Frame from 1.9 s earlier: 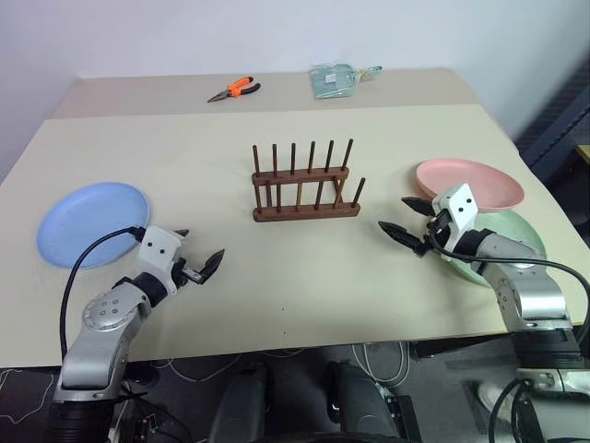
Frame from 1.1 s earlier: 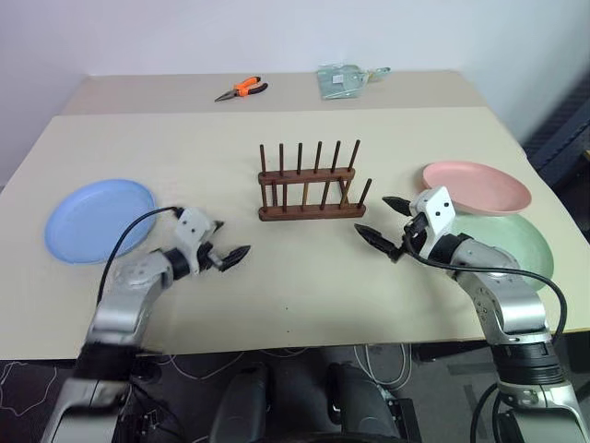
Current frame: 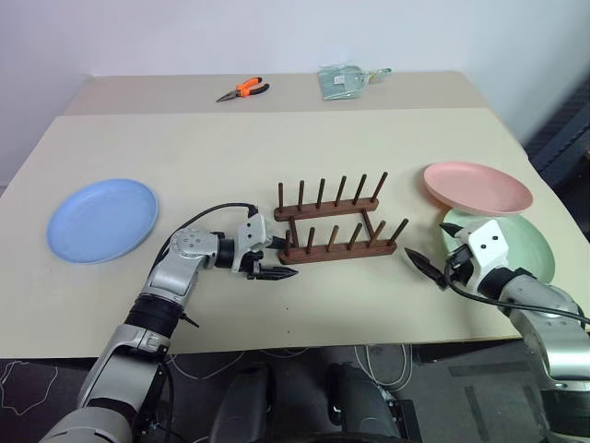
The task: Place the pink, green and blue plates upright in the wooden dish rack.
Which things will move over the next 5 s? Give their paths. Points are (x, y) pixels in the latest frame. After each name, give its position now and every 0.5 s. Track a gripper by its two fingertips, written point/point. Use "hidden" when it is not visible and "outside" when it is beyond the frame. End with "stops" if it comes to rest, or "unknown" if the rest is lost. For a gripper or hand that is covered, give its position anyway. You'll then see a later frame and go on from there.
wooden dish rack: (336, 225) (336, 225) (335, 213) (335, 201) (335, 197) stops
pink plate: (474, 187) (474, 187) (474, 187) (474, 187) (463, 176) (436, 147) (411, 131) (400, 161) (393, 166) stops
green plate: (496, 249) (496, 249) (496, 249) (496, 249) (496, 249) (496, 249) (496, 249) (496, 249) (497, 246) (512, 169) (447, 37)
left gripper: (291, 244)/(299, 272) (283, 275)/(288, 289) (293, 263)/(300, 275) (304, 250)/(311, 262) (309, 242)/(317, 253) (305, 233)/(314, 243) (302, 226)/(312, 234) (306, 226)/(316, 236) (316, 231)/(325, 241) (312, 231)/(321, 241) (278, 231)/(289, 240)
right gripper: (404, 247)/(439, 224) (384, 272)/(387, 268) (419, 248)/(426, 234) (454, 224)/(466, 201) (462, 201)/(473, 182) (430, 169)/(442, 159) (400, 149)/(413, 147) (410, 171)/(435, 160) (435, 243)/(455, 232) (463, 186)/(474, 183) (462, 5)/(474, 0)

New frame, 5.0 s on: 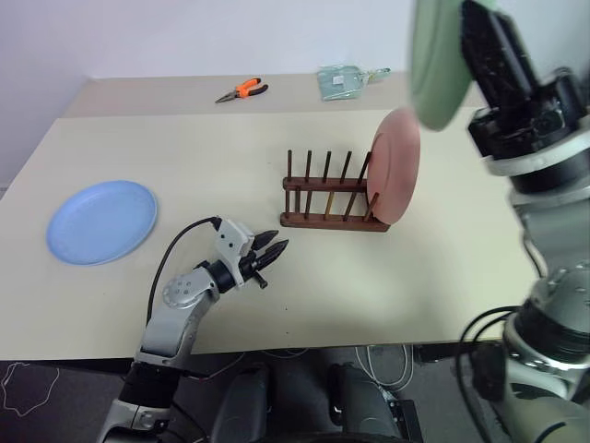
green plate: (447, 37) (346, 125) (344, 140) (343, 156) (351, 164) (348, 163) (341, 162) stops
blue plate: (100, 223) (100, 223) (100, 223) (100, 223) (102, 221) (137, 187) (238, 89) (243, 70) (249, 51) (273, 104) (287, 145)
left gripper: (278, 231)/(289, 240) (279, 232)/(289, 241) (173, 225)/(199, 220) (66, 219)/(108, 200) (34, 255)/(60, 232) (86, 212)/(94, 208) (158, 107)/(174, 98) (127, 142)/(156, 138) (96, 177)/(139, 178) (210, 216)/(238, 227) (234, 220)/(261, 233)
right gripper: (462, 5)/(474, 0) (346, 105)/(356, 106) (316, 128)/(335, 103) (287, 150)/(315, 99) (256, 183)/(282, 123) (255, 190)/(275, 133) (246, 177)/(253, 124) (237, 138)/(252, 109) (229, 100)/(251, 93) (262, 117)/(277, 115) (276, 131)/(289, 131)

